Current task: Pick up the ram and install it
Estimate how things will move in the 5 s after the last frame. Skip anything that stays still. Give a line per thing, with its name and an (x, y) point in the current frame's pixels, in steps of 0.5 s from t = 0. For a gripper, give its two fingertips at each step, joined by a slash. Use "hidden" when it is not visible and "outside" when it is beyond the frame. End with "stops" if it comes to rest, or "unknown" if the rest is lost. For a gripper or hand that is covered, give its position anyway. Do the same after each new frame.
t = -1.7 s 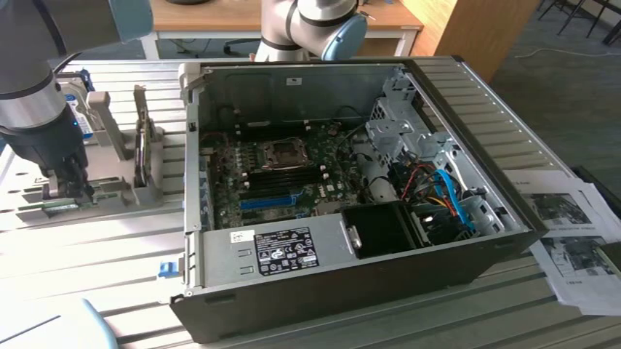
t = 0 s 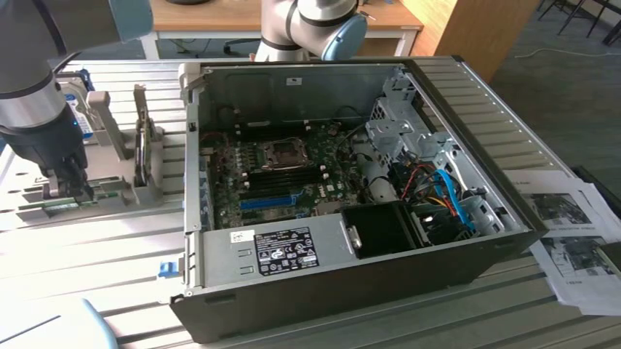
green RAM stick: (69, 203) (69, 203) (69, 201) (68, 201) (67, 199) (67, 198) (65, 197) (64, 195) (63, 193) stops
black robot gripper: (83, 202)/(82, 198) (83, 201)/(82, 198) (83, 200)/(81, 196) (82, 200)/(81, 196) (81, 198)/(79, 195) (80, 197)/(78, 193) (79, 195)/(77, 191) (78, 194)/(76, 190) (77, 192)/(75, 188) stops

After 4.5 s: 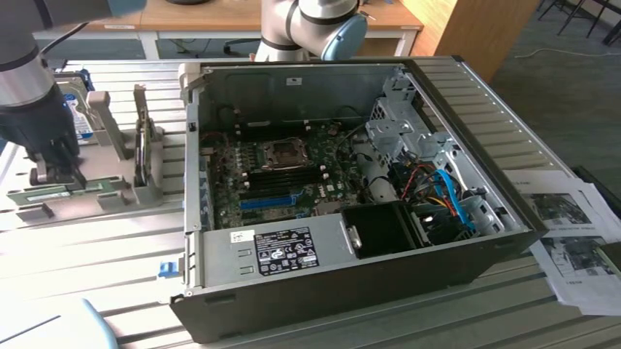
green RAM stick: (62, 192) (60, 190) (58, 188) (56, 186) (54, 184) (52, 181) (50, 179) (48, 177) (46, 173) (43, 170) (40, 166)
black robot gripper: (76, 190)/(74, 186) (74, 188)/(72, 184) (73, 186)/(71, 182) (71, 183)/(69, 179) (69, 181)/(67, 177) (68, 179)/(66, 175) (66, 176)/(64, 172) (64, 174)/(62, 170) (62, 171)/(60, 167) (60, 168)/(58, 164) (57, 164)/(55, 160)

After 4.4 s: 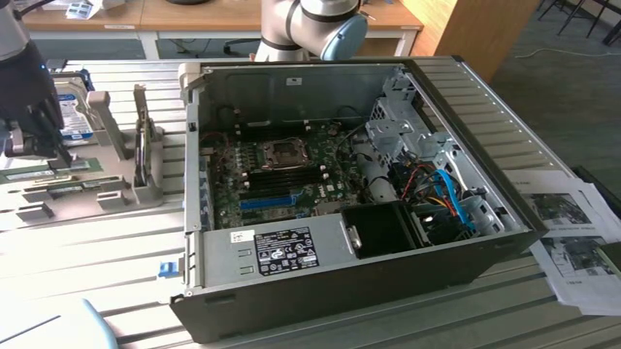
green RAM stick: (44, 171) (41, 167) (38, 164) (35, 160) (32, 156) (29, 152) (26, 148) (22, 144) (19, 140) (16, 135) (13, 130)
black robot gripper: (60, 169)/(58, 165) (58, 165)/(56, 161) (55, 161)/(53, 157) (53, 157)/(51, 153) (50, 153)/(48, 150) (48, 149)/(46, 145) (45, 145)/(43, 142) (42, 141)/(40, 137) (38, 136)/(36, 133) (35, 131)/(33, 127) (32, 126)/(30, 122)

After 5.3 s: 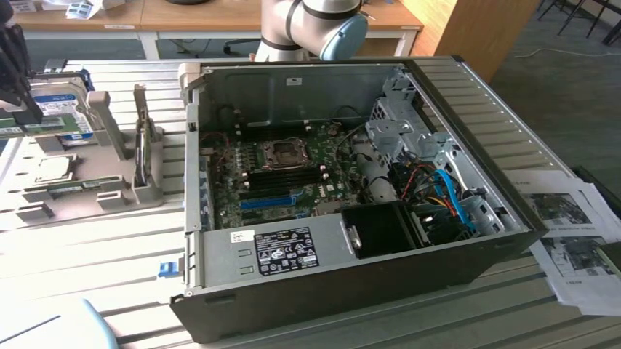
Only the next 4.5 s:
green RAM stick: (11, 127) (8, 123) (6, 119) (8, 119) (11, 119) (13, 118) (17, 118) (24, 118) (33, 118) (41, 118)
black robot gripper: (30, 123)/(28, 119) (27, 120)/(25, 116) (24, 116)/(22, 112) (27, 116)/(25, 112) (30, 116)/(28, 112) (32, 116)/(30, 112) (37, 115)/(35, 111) (44, 115)/(42, 111) (51, 115)/(49, 111) (60, 114)/(58, 111)

